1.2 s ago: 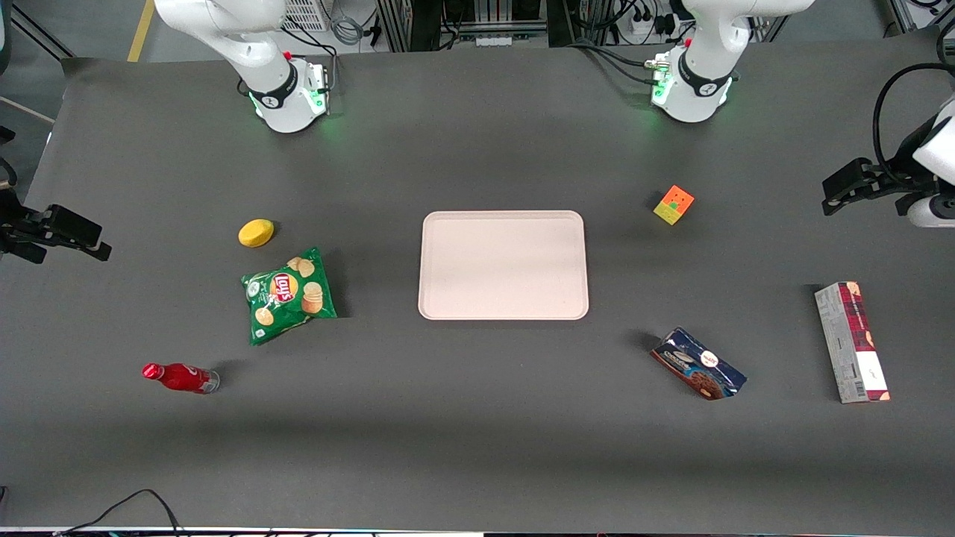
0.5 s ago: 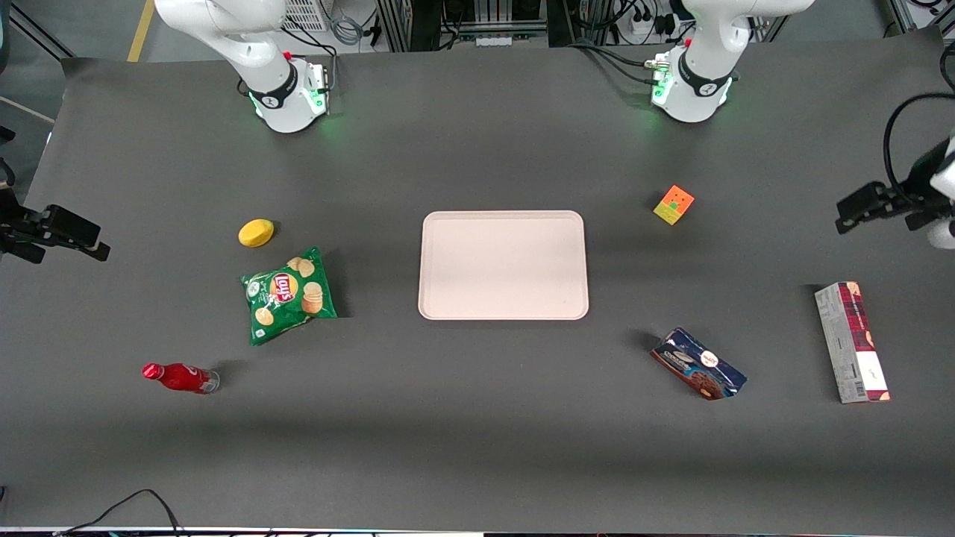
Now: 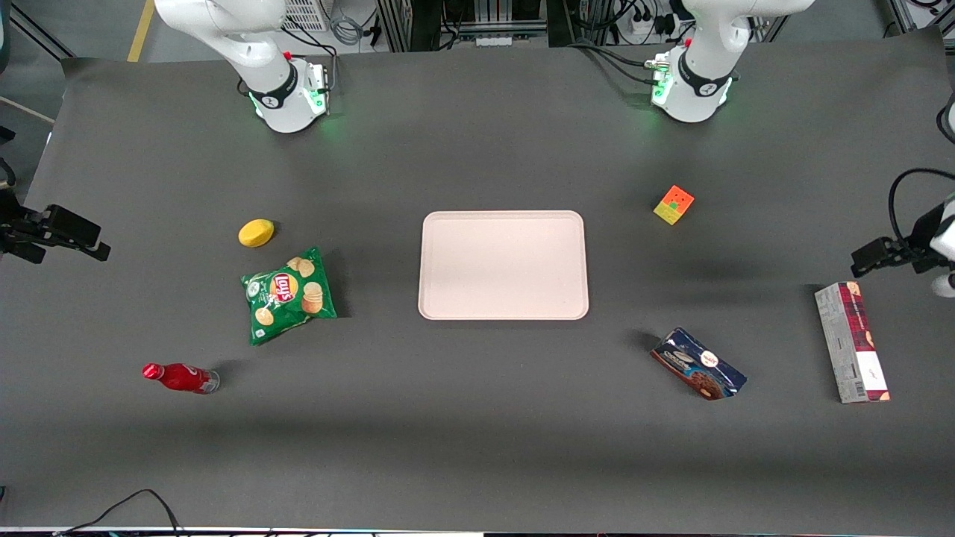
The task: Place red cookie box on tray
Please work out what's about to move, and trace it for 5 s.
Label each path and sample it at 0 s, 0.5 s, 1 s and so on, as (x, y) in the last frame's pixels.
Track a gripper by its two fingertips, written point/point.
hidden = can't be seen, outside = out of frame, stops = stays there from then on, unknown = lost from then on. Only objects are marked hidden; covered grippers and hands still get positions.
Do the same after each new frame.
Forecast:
red and white cookie box: (852, 342) (852, 342) (852, 342) (852, 342) (852, 342) (849, 341) (846, 340) (818, 306) (734, 267) (636, 248) (602, 251)
gripper: (855, 272)/(912, 268) (823, 303)/(873, 301) (813, 320)/(858, 321) (828, 324)/(872, 329) (823, 342)/(863, 347) (831, 348)/(856, 351) (835, 346)/(848, 349) (820, 316)/(833, 318) (724, 278)/(739, 278) (605, 258)/(619, 257) (574, 257)/(586, 257)

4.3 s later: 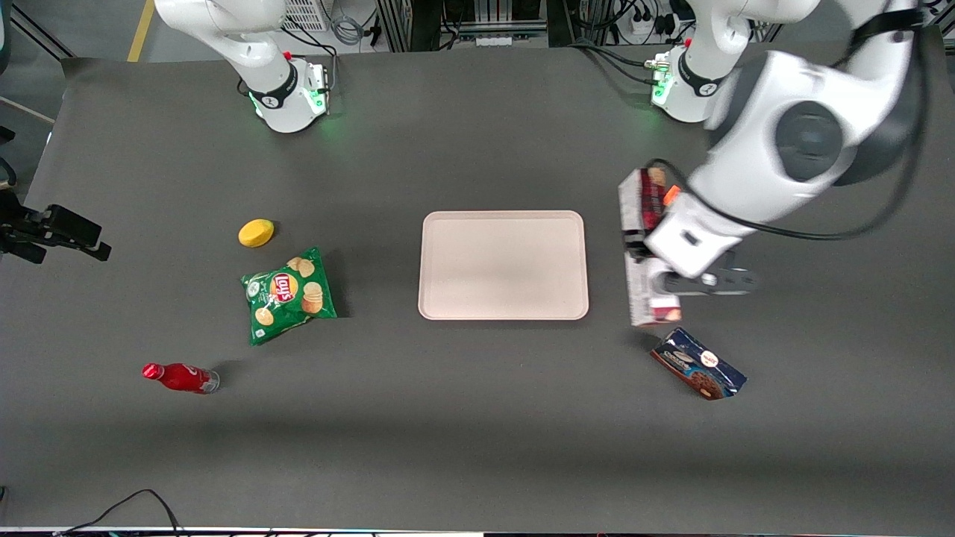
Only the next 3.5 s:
red and white cookie box: (649, 246) (616, 250) (582, 253) (572, 258) stops
gripper: (640, 258)/(654, 258) (580, 262)/(593, 262) (568, 256)/(579, 256) (563, 263)/(574, 263) (563, 265)/(574, 265) (561, 269)/(591, 269) (575, 282)/(619, 278) (702, 294)/(749, 289)

